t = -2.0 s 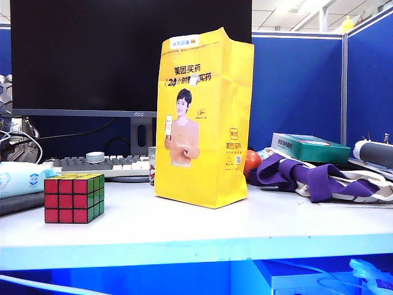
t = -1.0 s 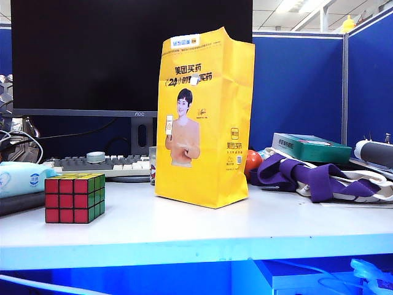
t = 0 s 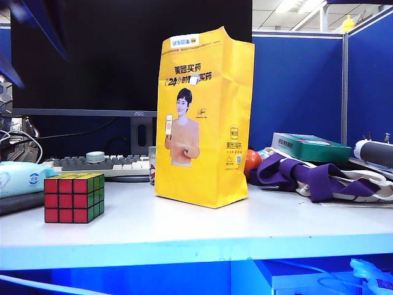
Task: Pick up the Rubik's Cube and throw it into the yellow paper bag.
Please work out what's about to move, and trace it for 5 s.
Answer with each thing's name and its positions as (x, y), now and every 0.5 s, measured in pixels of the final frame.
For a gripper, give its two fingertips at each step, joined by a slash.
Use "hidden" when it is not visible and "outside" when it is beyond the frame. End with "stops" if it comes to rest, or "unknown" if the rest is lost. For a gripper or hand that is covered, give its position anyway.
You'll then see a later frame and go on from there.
Rubik's Cube: (75, 198) (75, 198) (75, 198) (75, 198) (92, 177) (115, 138) (130, 64) (168, 1) (208, 10) (210, 12) (205, 16)
robot's left gripper: (23, 92)/(68, 67) (54, 129)/(98, 131) (57, 143)/(101, 145) (59, 185)/(108, 189) (61, 208)/(108, 214) (92, 193)/(120, 195) (119, 77)/(143, 74) outside (204, 21)/(219, 7) (208, 31)/(223, 17) (202, 35)/(217, 24)
robot's right gripper: outside (283, 29)/(283, 29) outside (252, 7)/(252, 7) (253, 9)/(253, 9) (252, 7)/(252, 7) (250, 3)/(250, 3) outside outside outside outside

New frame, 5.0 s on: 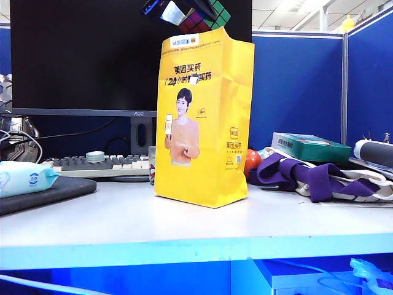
robot's left gripper: (202, 35)/(217, 24) (199, 36)/(223, 18) outside outside outside outside outside outside outside outside outside
robot's right gripper: outside outside outside outside outside outside outside outside (391, 57)/(391, 57) (385, 119)/(385, 119) (375, 119)/(375, 119)

